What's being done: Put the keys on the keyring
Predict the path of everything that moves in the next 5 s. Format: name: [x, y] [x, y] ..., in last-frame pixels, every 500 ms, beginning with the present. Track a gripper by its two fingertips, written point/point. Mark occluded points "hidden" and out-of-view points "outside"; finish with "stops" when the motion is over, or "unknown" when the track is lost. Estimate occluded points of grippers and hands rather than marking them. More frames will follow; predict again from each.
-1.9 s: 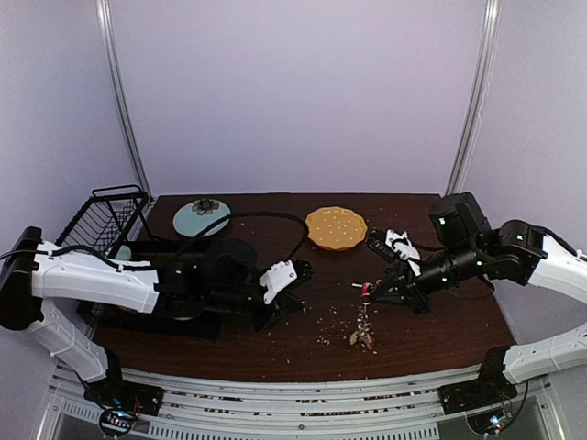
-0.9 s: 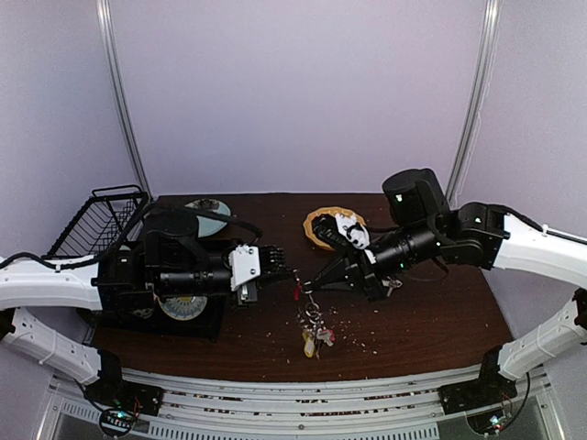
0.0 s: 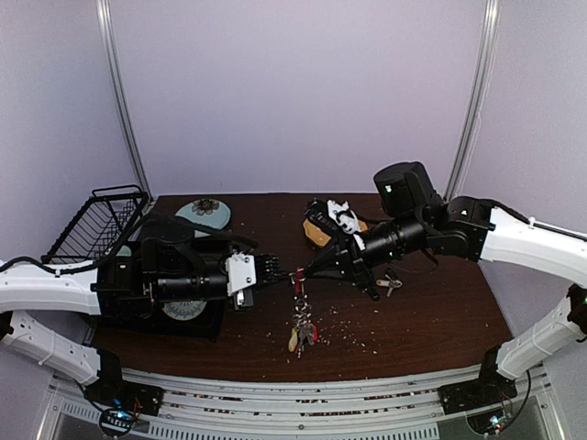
keyring bunch with coloured tags: [302, 317] [305, 306] [302, 310] [298, 313] [297, 312] [300, 304] [304, 302] [307, 309] [299, 308] [297, 307] [294, 305]
right gripper: [304, 271]/[305, 275] [301, 270]/[302, 274] [304, 270]/[305, 274] [302, 272]/[302, 276] [298, 271]/[299, 274] [299, 265]/[300, 268] [301, 263]/[302, 267] [303, 269]/[304, 273] [299, 268]/[300, 271] [299, 266]/[300, 270] [296, 261]/[297, 265]

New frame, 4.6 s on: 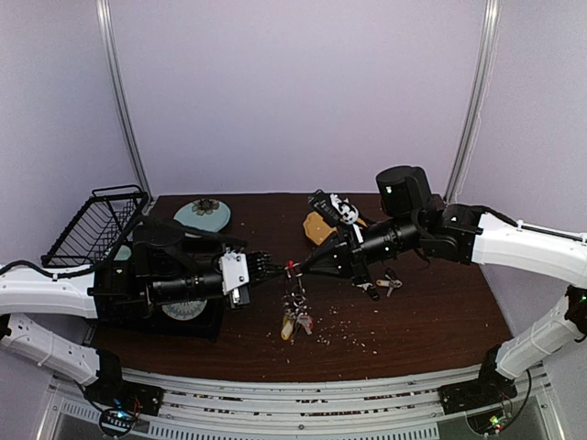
keyring bunch with coloured tags: [294, 308] [294, 304] [302, 297] [289, 293] [286, 286] [297, 280] [295, 278] [290, 281] [298, 280] [294, 280] [293, 287]
small silver key: [287, 272] [286, 271] [285, 269] [283, 263] [278, 256] [285, 250] [287, 246] [289, 245] [290, 246] [290, 246] [287, 257]
left gripper: [285, 268]/[285, 271] [284, 268]/[284, 271] [283, 265]/[283, 269] [282, 261]/[282, 265] [282, 254]/[285, 267] [270, 248]/[271, 255] [272, 230]/[276, 242] [281, 222]/[287, 235] [290, 230]/[291, 238] [292, 233]/[292, 238] [290, 244]/[290, 248]
right gripper: [299, 266]/[300, 269] [295, 259]/[296, 263] [295, 258]/[296, 261] [292, 251]/[293, 255] [283, 241]/[284, 245] [290, 235]/[291, 239] [293, 233]/[294, 236] [293, 235]/[294, 238] [293, 236]/[294, 239] [293, 235]/[294, 239] [293, 245]/[294, 249]

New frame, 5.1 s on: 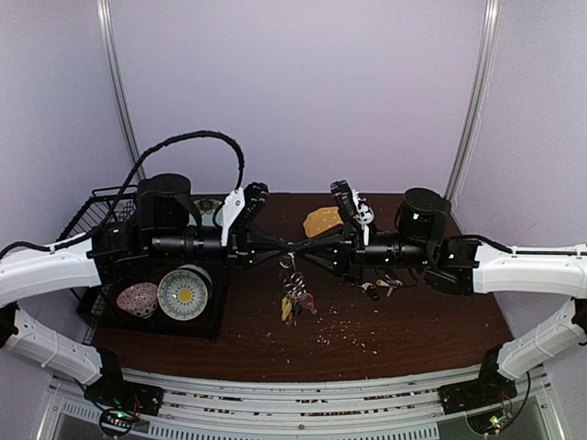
keyring bunch with coloured tags: [293, 289] [268, 276] [269, 280] [274, 284] [274, 287] [271, 277] [282, 267] [282, 261] [282, 258] [291, 260] [284, 260]
small silver key: [286, 259] [263, 256] [260, 260] [260, 261] [263, 262] [264, 245] [269, 233] [275, 231] [279, 228] stops
left gripper: [290, 246]/[290, 249] [272, 238]/[272, 241] [270, 242]/[270, 246] [270, 244]/[270, 248] [266, 234]/[271, 249] [262, 226]/[265, 238] [267, 230]/[269, 240] [259, 224]/[265, 240] [260, 209]/[265, 229] [271, 206]/[274, 220] [282, 208]/[282, 217]
right gripper: [293, 247]/[293, 251] [290, 229]/[289, 243] [281, 237]/[278, 247] [273, 242]/[273, 247] [272, 244]/[273, 247] [274, 232]/[275, 236] [275, 223]/[276, 227] [282, 218]/[283, 222] [287, 215]/[288, 220] stops

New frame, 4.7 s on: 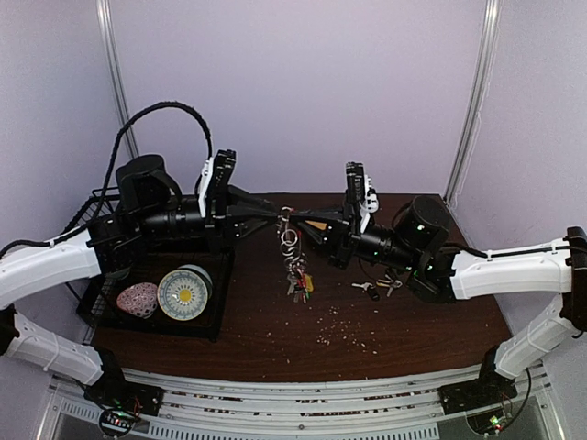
keyring bunch with coloured tags: [294, 261] [281, 260] [280, 263] [276, 256] [277, 272] [276, 270] [280, 268] [285, 266] [288, 262] [284, 260] [290, 261]
small silver key: [283, 226] [282, 230] [279, 233] [267, 230] [267, 242] [267, 245] [272, 241] [273, 227] [275, 220] [279, 221] [282, 220]
left gripper: [276, 206]/[278, 218] [283, 210]/[283, 218] [282, 217]/[282, 222] [274, 209]/[274, 214] [276, 224]/[276, 229] [274, 225]/[274, 231] [268, 227]/[270, 240] [266, 230]/[270, 245] [273, 230]/[277, 245] [260, 232]/[266, 249] [266, 221]/[274, 240]
right gripper: [289, 214]/[289, 219] [290, 215]/[289, 221] [294, 220]/[292, 229] [289, 197]/[286, 211] [280, 221]/[278, 227] [276, 225]/[276, 229] [278, 224]/[279, 228] [280, 218]/[281, 222] [281, 212]/[282, 216] [285, 213]/[285, 216] [289, 212]/[289, 216]

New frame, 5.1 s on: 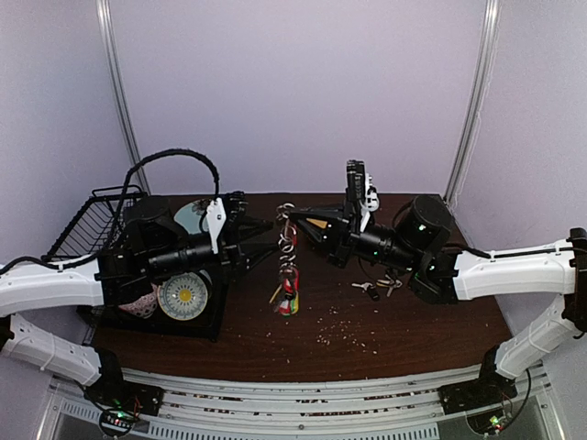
keyring bunch with coloured tags: [287, 266] [286, 265] [287, 258] [288, 249] [283, 254] [279, 266] [288, 267] [282, 264] [272, 255] [278, 257] [279, 261]
small silver key: [282, 220] [280, 216] [284, 213] [291, 212] [292, 219] [290, 230] [290, 232] [282, 231] [272, 227] [271, 230] [270, 234]
left gripper: [273, 225]/[279, 246] [275, 221]/[276, 232] [264, 218]/[269, 233] [244, 217]/[258, 244] [254, 214]/[267, 242] [280, 212]/[285, 233] [287, 216]/[289, 226] [285, 215]/[285, 219] [276, 211]/[276, 215] [271, 213]/[271, 218] [265, 215]/[266, 222]
right gripper: [288, 212]/[288, 215] [289, 209]/[289, 213] [294, 206]/[293, 210] [300, 203]/[299, 207] [300, 209]/[300, 213] [297, 218]/[297, 222] [296, 219]/[296, 224] [296, 213]/[293, 223] [292, 199]/[287, 216] [281, 208]/[279, 219] [273, 218]/[273, 224]

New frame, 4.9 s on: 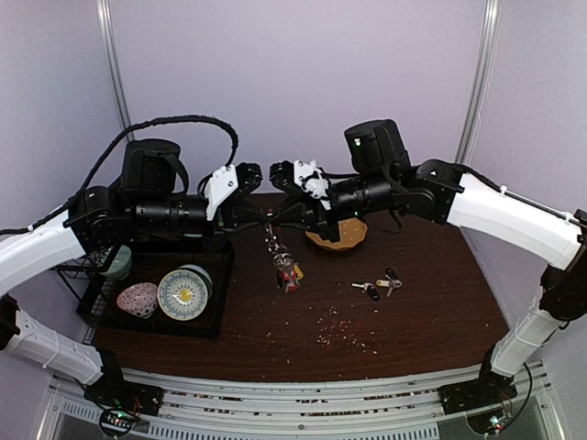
keyring bunch with coloured tags: [283, 258] [270, 268] [280, 274] [285, 258] [290, 257] [287, 261] [288, 268] [280, 275] [283, 274] [287, 272] [288, 271]
small silver key: [270, 232] [270, 240] [271, 236] [273, 227] [280, 221] [283, 223] [290, 237] [288, 242] [289, 243] [289, 239] [288, 238]
left gripper: [268, 215]/[268, 220] [256, 215]/[261, 230] [267, 237]/[269, 255] [271, 231]/[271, 240] [283, 232]/[283, 239] [262, 220]/[266, 234] [228, 210]/[238, 233] [279, 229]/[282, 241] [287, 231]/[288, 237] [287, 227]/[287, 232] [287, 224]/[287, 230]
right gripper: [272, 214]/[272, 221] [276, 228]/[276, 234] [276, 225]/[276, 229] [275, 219]/[275, 223] [281, 212]/[281, 215] [287, 213]/[287, 217] [296, 226]/[296, 230] [291, 230]/[291, 234] [290, 229]/[290, 234] [290, 225]/[290, 230] [289, 223]/[289, 229]

